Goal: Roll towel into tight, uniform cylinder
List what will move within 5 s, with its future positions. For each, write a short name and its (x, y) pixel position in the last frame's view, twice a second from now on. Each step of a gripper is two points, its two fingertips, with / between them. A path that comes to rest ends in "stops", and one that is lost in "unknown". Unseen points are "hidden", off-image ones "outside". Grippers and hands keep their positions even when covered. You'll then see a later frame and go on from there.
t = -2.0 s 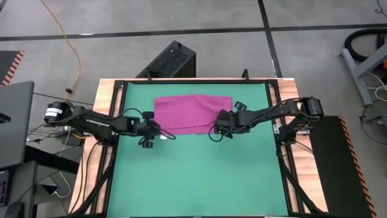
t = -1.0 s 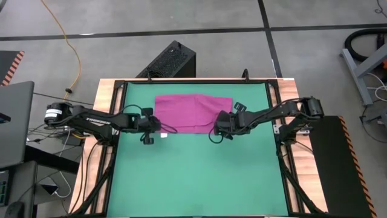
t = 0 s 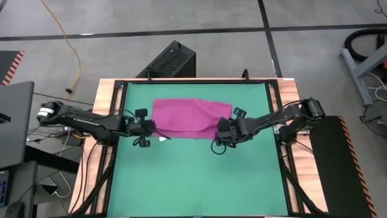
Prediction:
magenta towel: (191, 119) (190, 123) (191, 124) (192, 124) (192, 124) (191, 125) stops
robot's left gripper: (154, 126)/(154, 126) (153, 130)/(153, 130) (152, 131)/(152, 131) (158, 136)/(158, 138) (160, 133)/(160, 138) (158, 130)/(158, 135) (158, 128)/(159, 134) (160, 131)/(160, 132) (160, 128)/(160, 128) (155, 127)/(155, 127) (152, 129)/(152, 129)
robot's right gripper: (227, 121)/(227, 121) (225, 126)/(225, 126) (226, 126)/(226, 126) (224, 131)/(224, 130) (224, 131)/(224, 131) (224, 132)/(224, 131) (224, 132)/(224, 131) (224, 132)/(224, 131) (224, 132)/(224, 131) (224, 134)/(224, 133) (222, 141)/(223, 140)

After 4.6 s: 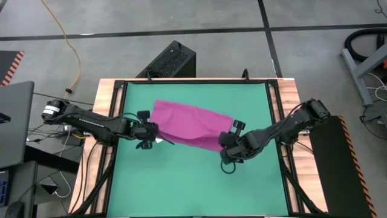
robot's right gripper: (223, 135)/(223, 135) (222, 142)/(222, 141) (221, 150)/(222, 147) (216, 148)/(219, 141) (216, 163)/(217, 157) (216, 159)/(217, 153) (218, 168)/(218, 161) (219, 166)/(219, 159) (220, 161)/(220, 160) (226, 144)/(226, 144) (229, 154)/(229, 154)

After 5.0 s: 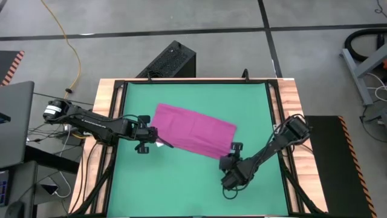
robot's left gripper: (152, 134)/(152, 134) (152, 135)/(152, 135) (152, 138)/(152, 138) (151, 139)/(151, 139) (151, 139)/(151, 139) (151, 139)/(151, 139) (165, 144)/(165, 144) (185, 152)/(185, 152) (188, 148)/(188, 148) (186, 150)/(186, 150) (182, 151)/(182, 151)
robot's right gripper: (229, 154)/(229, 154) (227, 152)/(227, 152) (226, 154)/(226, 154) (228, 157)/(228, 157) (228, 158)/(228, 158) (229, 158)/(229, 158) (228, 160)/(228, 159) (228, 160)/(228, 160) (227, 160)/(227, 160) (228, 161)/(228, 161) (230, 168)/(230, 162)

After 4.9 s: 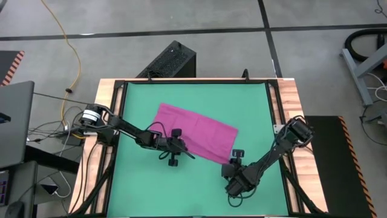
magenta towel: (195, 134) (195, 134) (195, 134) (195, 134) (195, 134) (195, 133) (195, 133) (194, 135) (193, 137) (196, 140) (198, 142)
robot's left gripper: (182, 151)/(182, 151) (182, 152)/(182, 152) (182, 152)/(182, 152) (182, 152)/(182, 152) (182, 152)/(182, 152) (182, 152)/(182, 152) (182, 152)/(182, 152) (184, 153)/(184, 153) (185, 152)/(185, 152) (185, 143)/(185, 143) (184, 143)/(184, 143)
robot's right gripper: (229, 167)/(230, 161) (237, 146)/(240, 142) (235, 133)/(237, 128) (229, 127)/(231, 122) (228, 130)/(230, 126) (231, 125)/(231, 125) (231, 124)/(233, 121) (219, 131)/(221, 127) (216, 148)/(217, 145) (220, 155)/(221, 152) (211, 151)/(212, 147)

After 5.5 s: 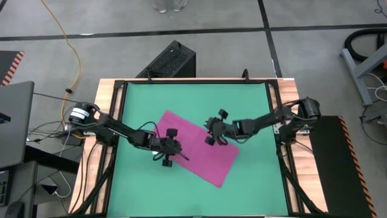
magenta towel: (195, 148) (195, 148) (193, 147) (193, 141) (194, 139) (194, 139) (194, 139) (196, 136) (193, 134) stops
robot's left gripper: (182, 150)/(182, 150) (179, 158)/(179, 158) (172, 150)/(172, 150) (170, 138)/(170, 138) (170, 131)/(170, 131) (173, 121)/(173, 121) (165, 113)/(165, 113) (168, 110)/(168, 110) (176, 106)/(176, 106) (178, 147)/(178, 147) (177, 164)/(177, 164)
robot's right gripper: (204, 125)/(206, 122) (193, 130)/(194, 126) (194, 125)/(196, 121) (202, 122)/(205, 119) (204, 121)/(207, 118) (198, 114)/(201, 111) (202, 118)/(205, 115) (202, 134)/(205, 131) (205, 144)/(207, 141) (214, 156)/(216, 153) (216, 163)/(218, 160)

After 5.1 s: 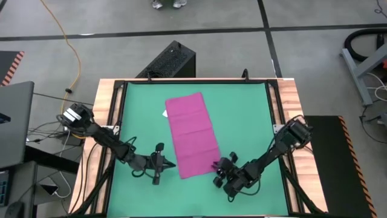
robot's left gripper: (176, 166)/(176, 166) (172, 168)/(172, 168) (163, 173)/(163, 173) (161, 168)/(159, 174) (157, 174)/(154, 180) (156, 162)/(155, 167) (163, 166)/(162, 171) (166, 174)/(165, 174) stops
robot's right gripper: (213, 167)/(215, 163) (194, 175)/(195, 171) (205, 173)/(206, 169) (203, 180)/(202, 175) (203, 176)/(203, 170) (204, 169)/(203, 163) (198, 173)/(198, 168) (201, 176)/(201, 170) (200, 177)/(200, 171) (206, 176)/(204, 166) (210, 178)/(205, 170)

